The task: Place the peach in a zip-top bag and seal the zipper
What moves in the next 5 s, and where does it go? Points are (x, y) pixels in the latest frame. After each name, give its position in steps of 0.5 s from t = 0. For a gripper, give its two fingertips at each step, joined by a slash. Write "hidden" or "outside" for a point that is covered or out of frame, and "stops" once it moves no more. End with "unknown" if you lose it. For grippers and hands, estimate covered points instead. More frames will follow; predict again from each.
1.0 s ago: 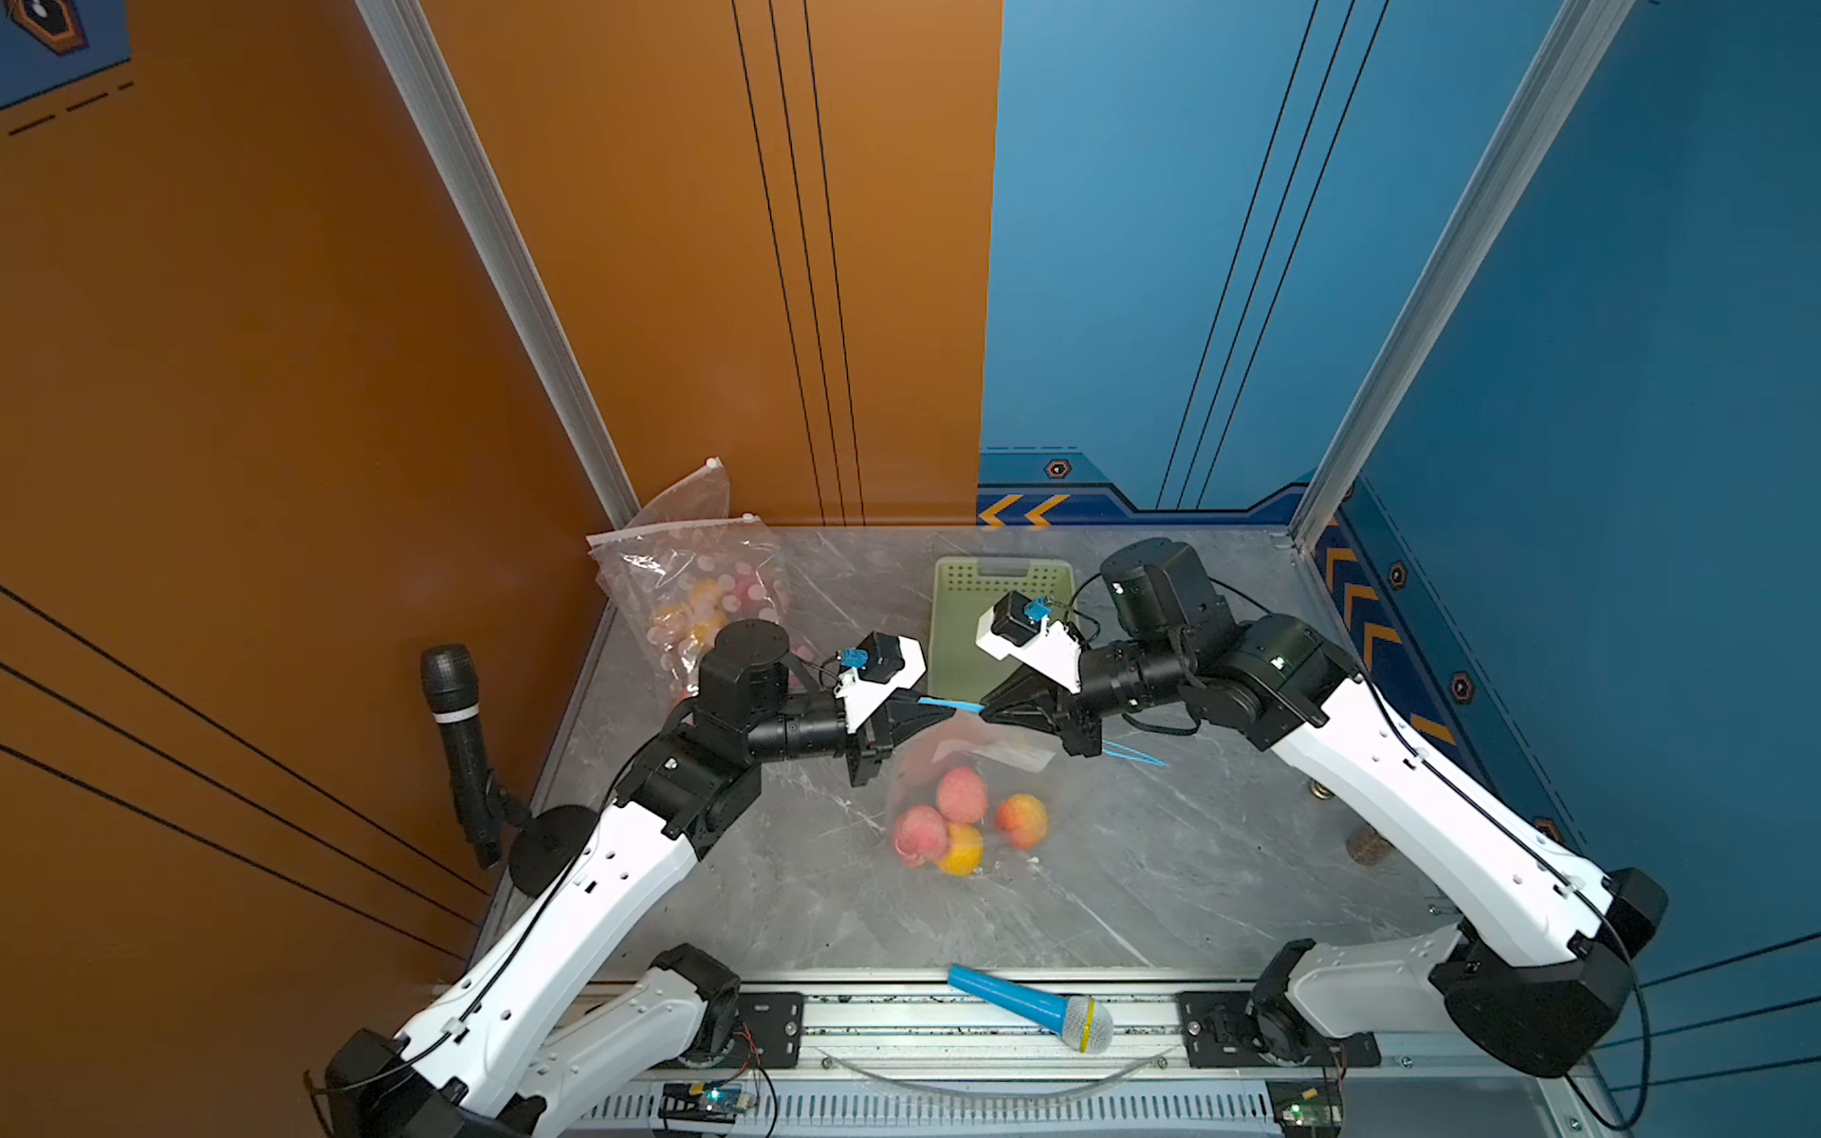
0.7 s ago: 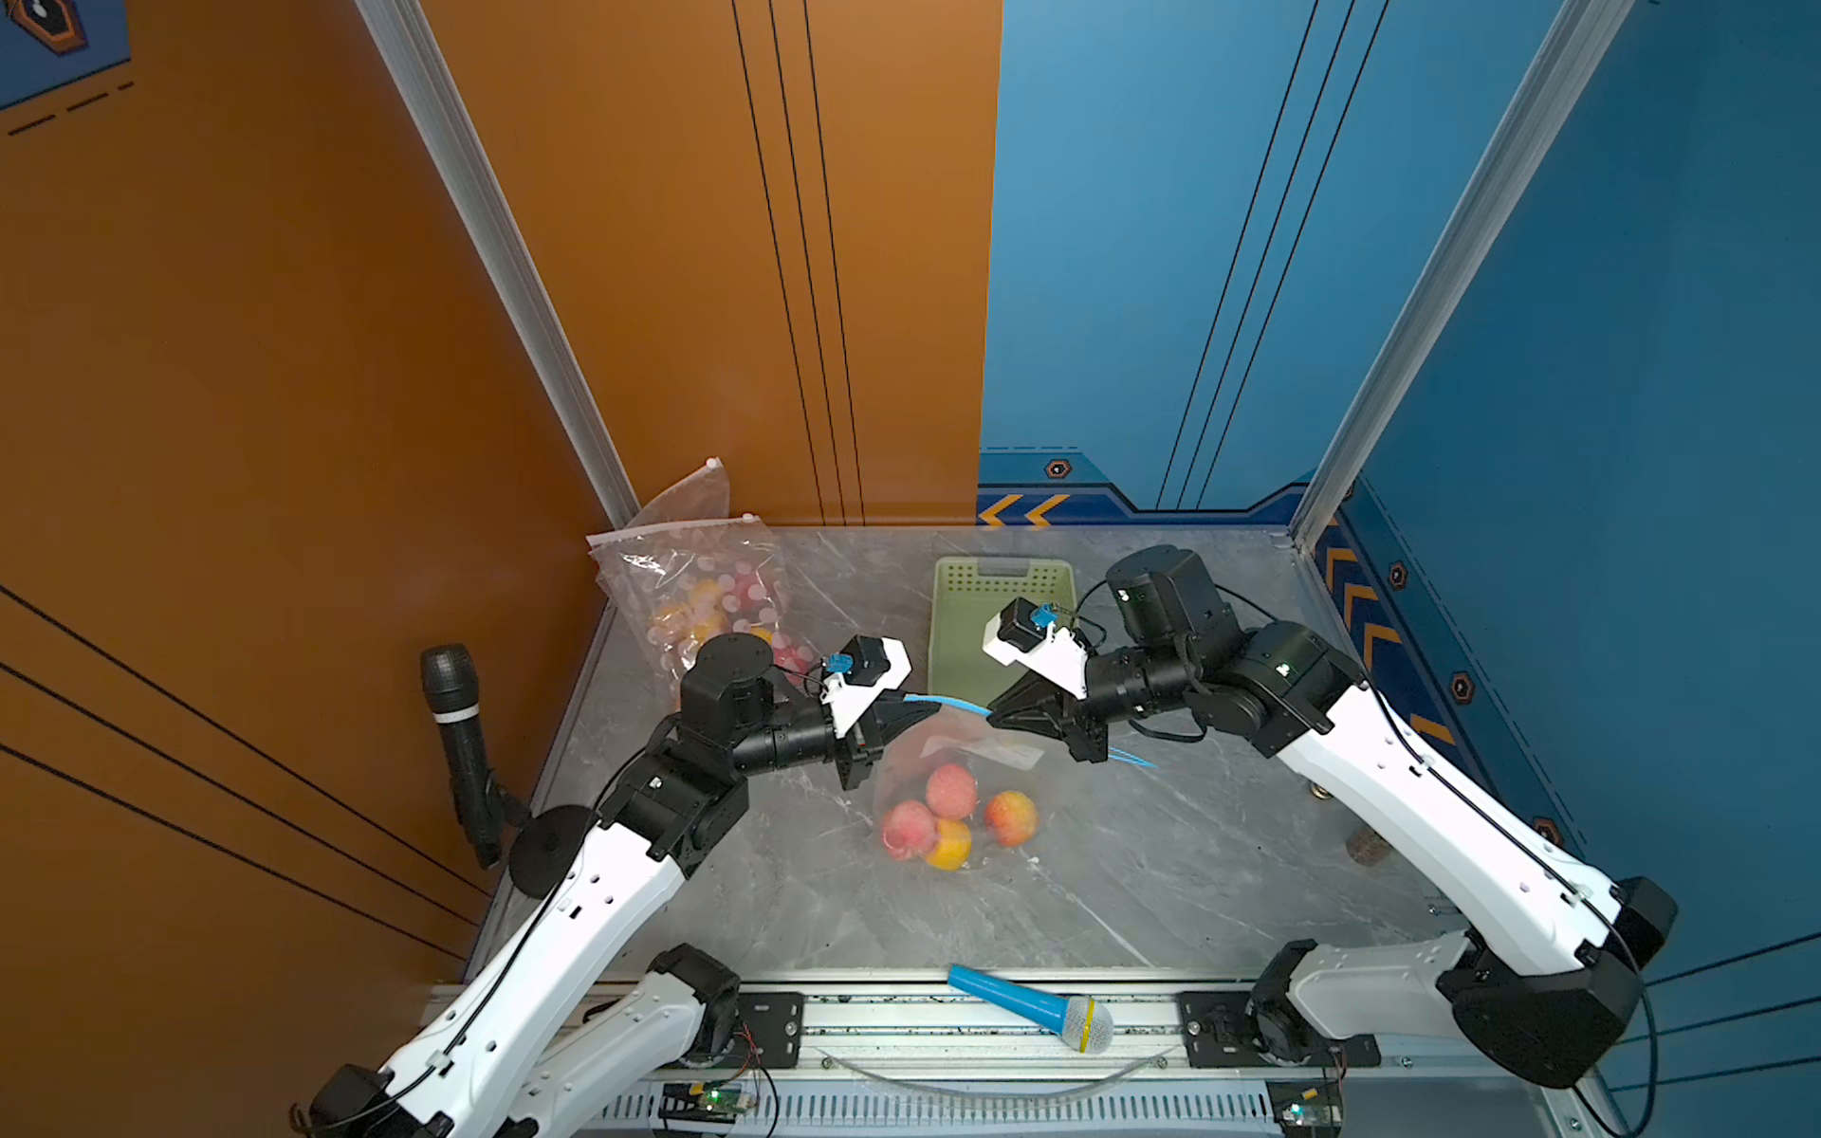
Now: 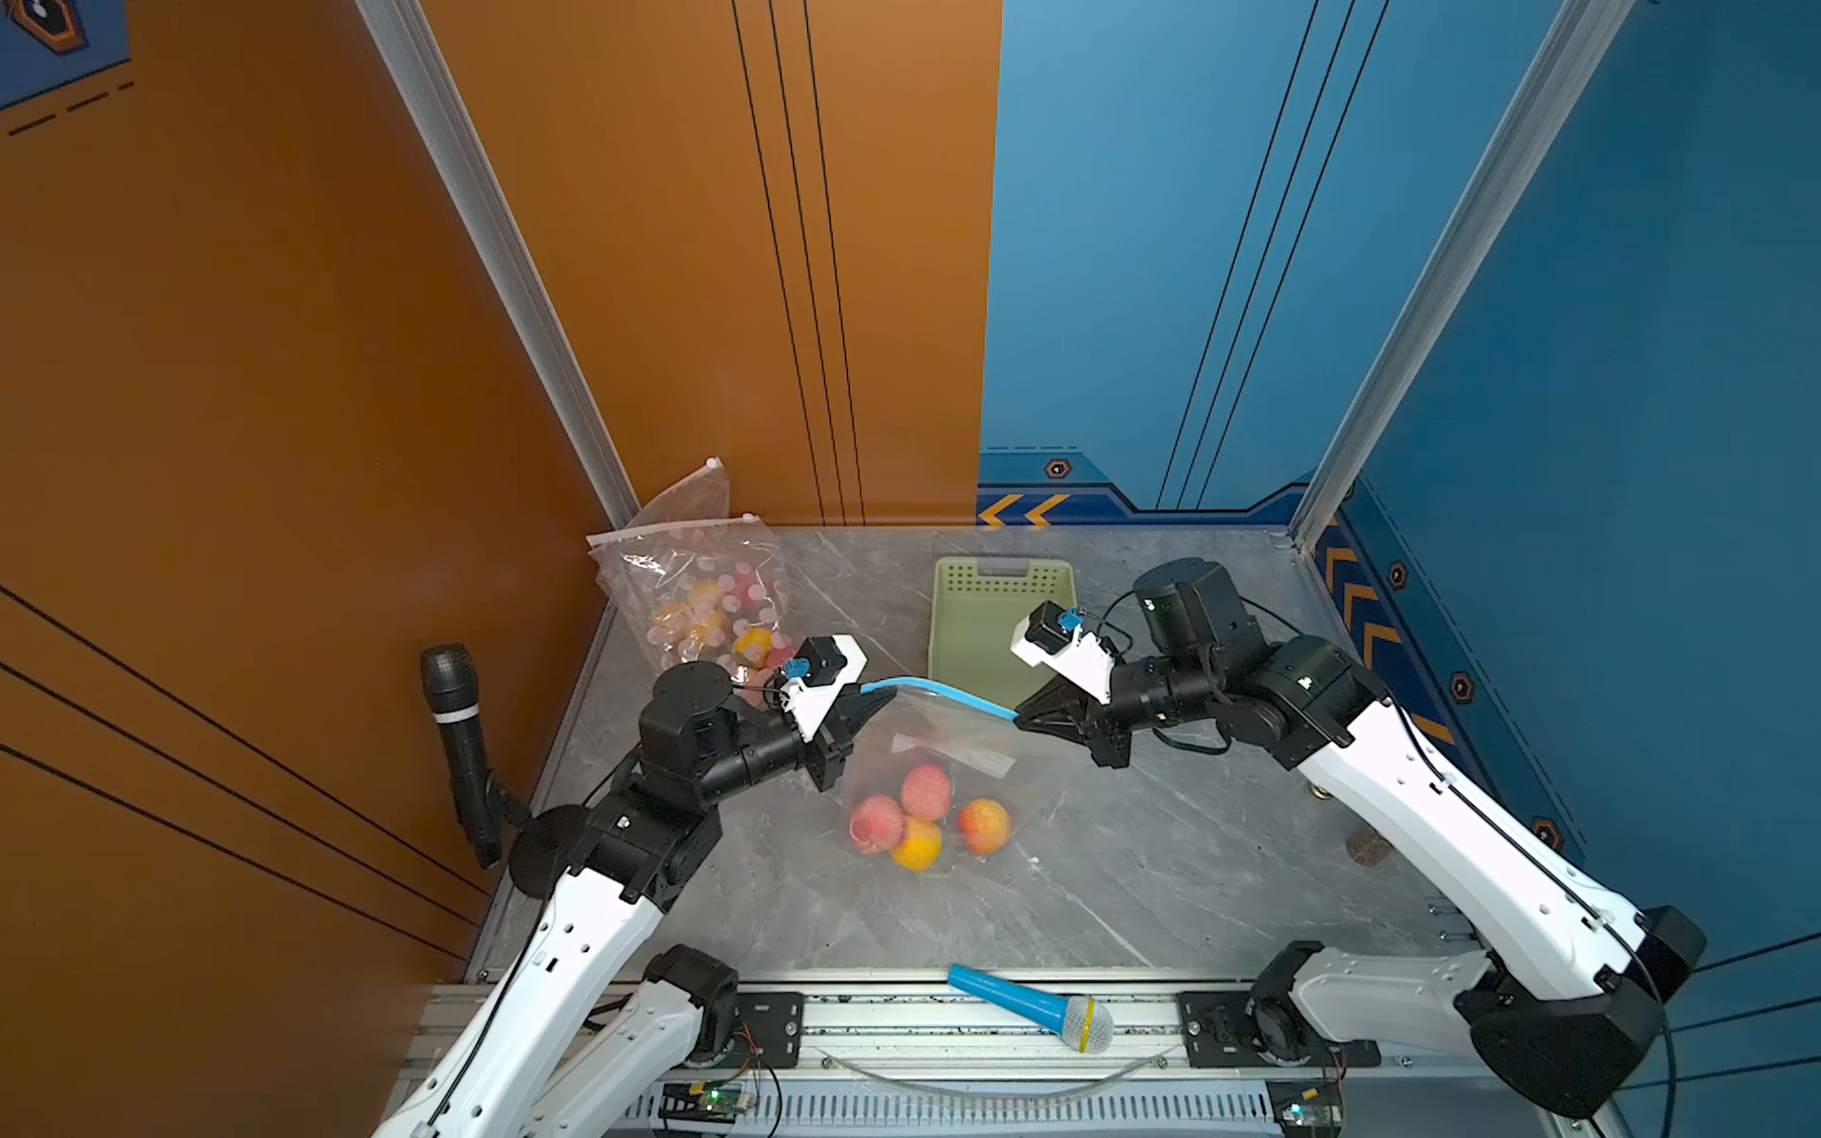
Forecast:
clear blue-zipper bag of peaches: (947, 774) (942, 771) (936, 765) (930, 763) (926, 761) (925, 760) (925, 757) (911, 743) (794, 673) (818, 583) (839, 533)
robot's left gripper: (891, 689)/(892, 690) (874, 681)/(875, 681) (860, 678)/(861, 678) (847, 672)/(848, 672) (840, 669)/(841, 670) (838, 670)/(839, 671) (837, 671)/(838, 671) (825, 663)/(825, 664) (753, 590)/(754, 590) (763, 483)/(763, 483) (825, 438)/(825, 438)
robot's right gripper: (1019, 721)/(1020, 715) (1020, 723)/(1021, 718) (1027, 724)/(1028, 718) (1038, 724)/(1039, 719) (1043, 719)/(1045, 714) (1043, 716)/(1046, 710) (1045, 712)/(1048, 706) (1037, 726)/(1061, 673) (1074, 690)/(1132, 642) (1114, 659)/(1190, 641) (1115, 653)/(1192, 641)

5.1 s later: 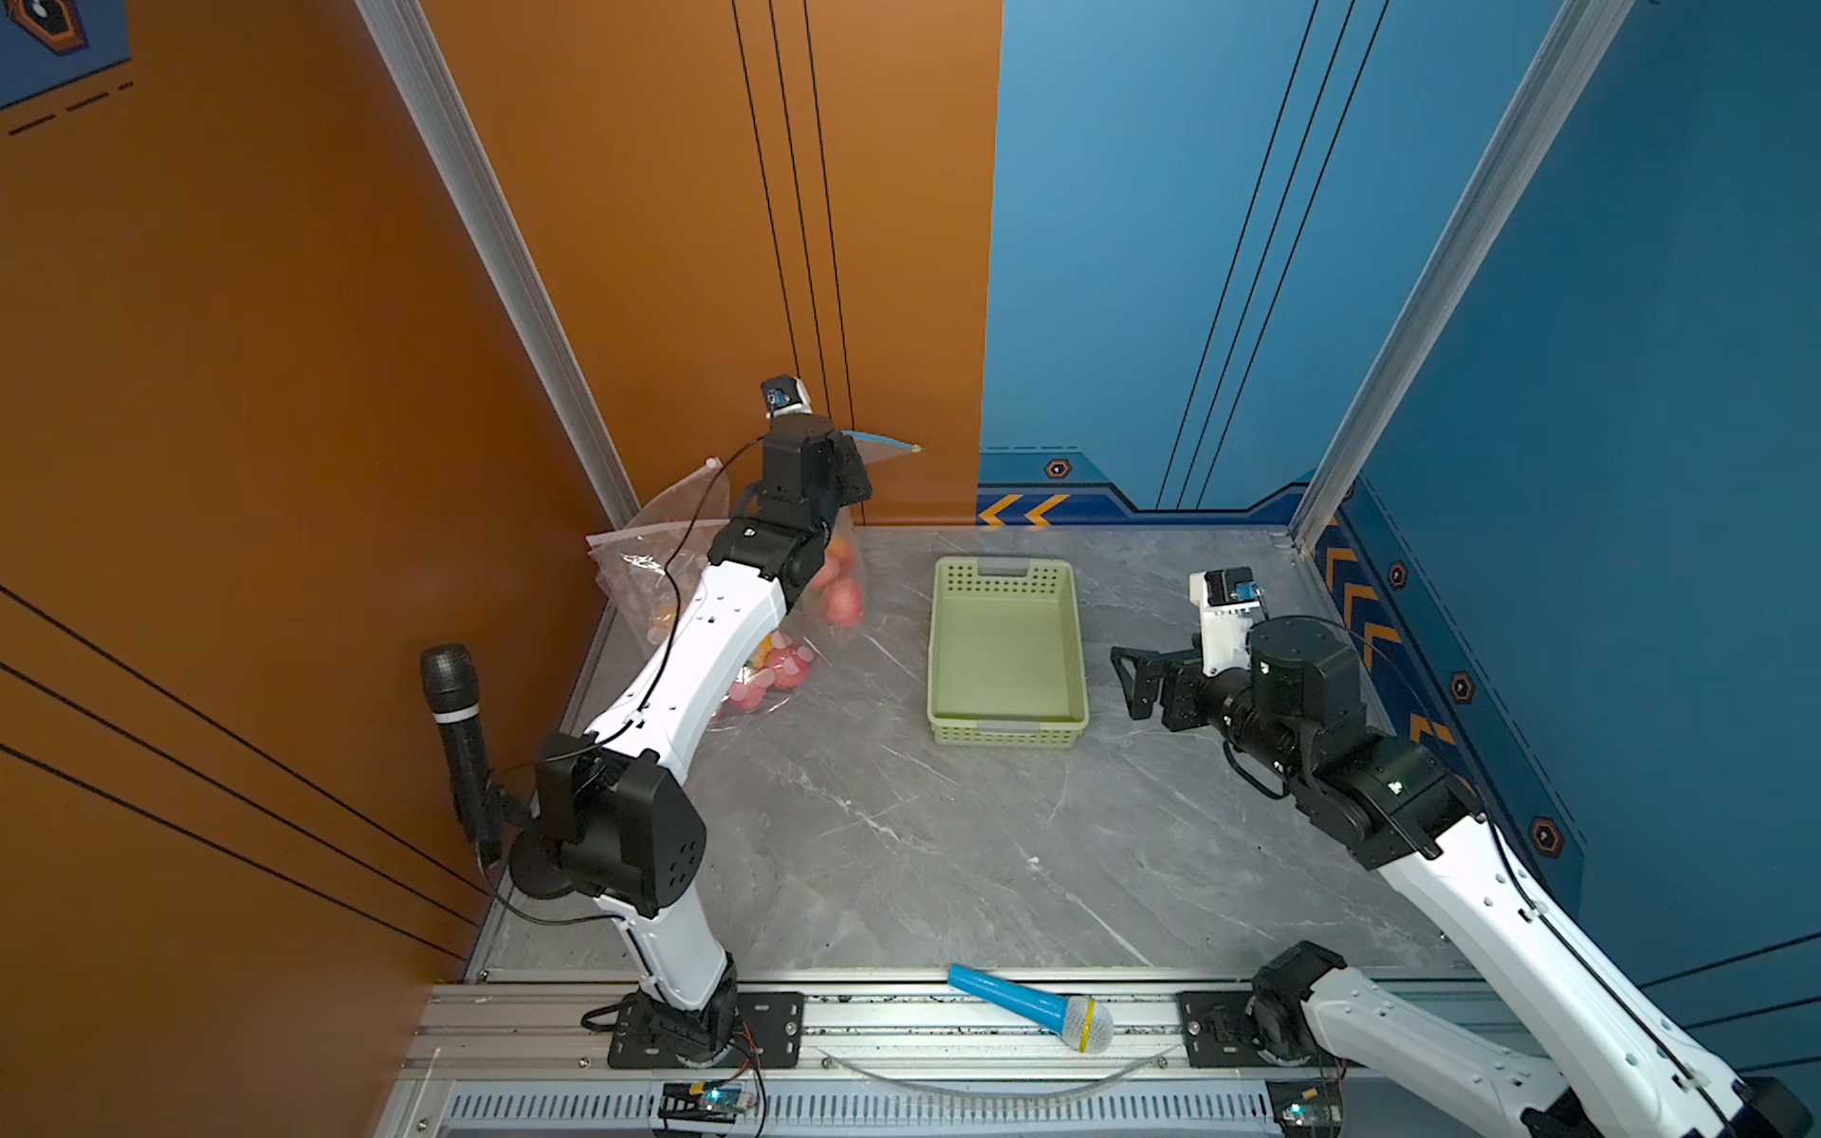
clear blue-zipper bag of peaches: (839, 532) (817, 600) (805, 589) stops
robot's left gripper: (831, 447)/(832, 446) (759, 562)/(760, 561) (691, 617)/(739, 563) (611, 735)/(667, 676) (645, 740)/(721, 711) (688, 715)/(760, 706) (715, 702)/(783, 700) (730, 676)/(794, 681) stops
robot's right gripper: (1114, 653)/(1191, 641) (1105, 660)/(1179, 648) (1102, 661)/(1175, 652) (1161, 666)/(1245, 666) (1205, 699)/(1291, 706) (1217, 690)/(1298, 704) (1209, 681)/(1287, 692) (1198, 694)/(1269, 704) (1176, 681)/(1242, 685) stops

